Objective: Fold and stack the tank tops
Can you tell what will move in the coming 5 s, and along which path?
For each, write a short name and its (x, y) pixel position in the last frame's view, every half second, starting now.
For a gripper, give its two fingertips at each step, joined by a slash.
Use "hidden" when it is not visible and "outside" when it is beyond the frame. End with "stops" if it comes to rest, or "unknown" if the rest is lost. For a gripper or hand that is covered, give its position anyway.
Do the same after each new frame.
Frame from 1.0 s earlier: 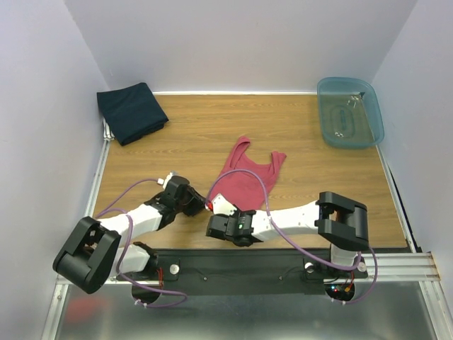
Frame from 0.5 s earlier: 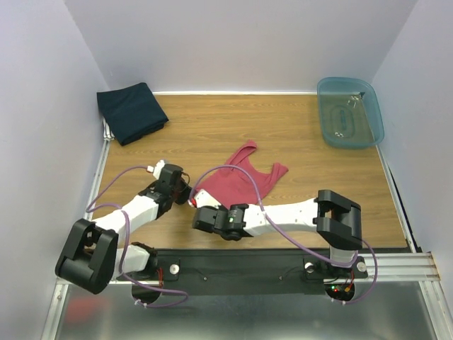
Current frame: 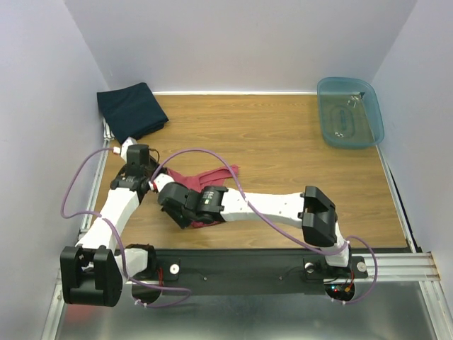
red tank top: (200, 193) (205, 195) (218, 189) (231, 190) (232, 192) (234, 193) (234, 193) (231, 188) (217, 163) (193, 128) (183, 113)
robot's left gripper: (165, 171)/(165, 171) (191, 153)/(191, 153) (225, 155)/(225, 155) (238, 159)/(247, 156) (205, 157)/(215, 151) (202, 192)/(213, 185) (213, 191)/(221, 185) (219, 185)/(219, 185) (202, 157)/(203, 157) (180, 111)/(181, 111) (171, 105)/(172, 104)
robot's right gripper: (177, 221)/(177, 220) (199, 202)/(199, 202) (231, 204)/(232, 204) (250, 205)/(265, 204) (241, 191)/(248, 190) (250, 209)/(256, 208) (249, 208)/(254, 208) (243, 209)/(257, 207) (233, 171)/(254, 169) (237, 169)/(258, 166) (237, 172)/(258, 169)

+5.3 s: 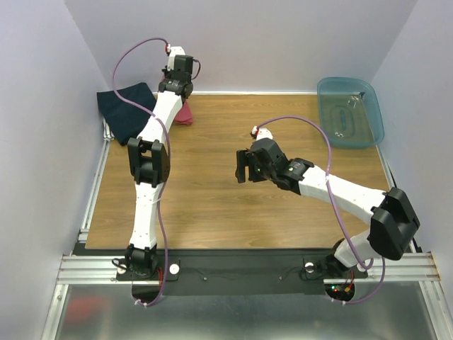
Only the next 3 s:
red tank top: (178, 104) (161, 104) (145, 104) (132, 103) stops
robot's left gripper: (168, 88)/(170, 88) (148, 81)/(150, 81) (115, 101)/(116, 100) (112, 103)/(121, 96) (121, 92)/(137, 82) (207, 144)/(226, 141) (222, 165)/(240, 166)
robot's right gripper: (237, 173)/(257, 170) (236, 176)/(256, 172) (235, 177)/(255, 173) (235, 177)/(255, 173) (233, 172)/(255, 169) (239, 162)/(262, 161) (255, 171)/(278, 172)

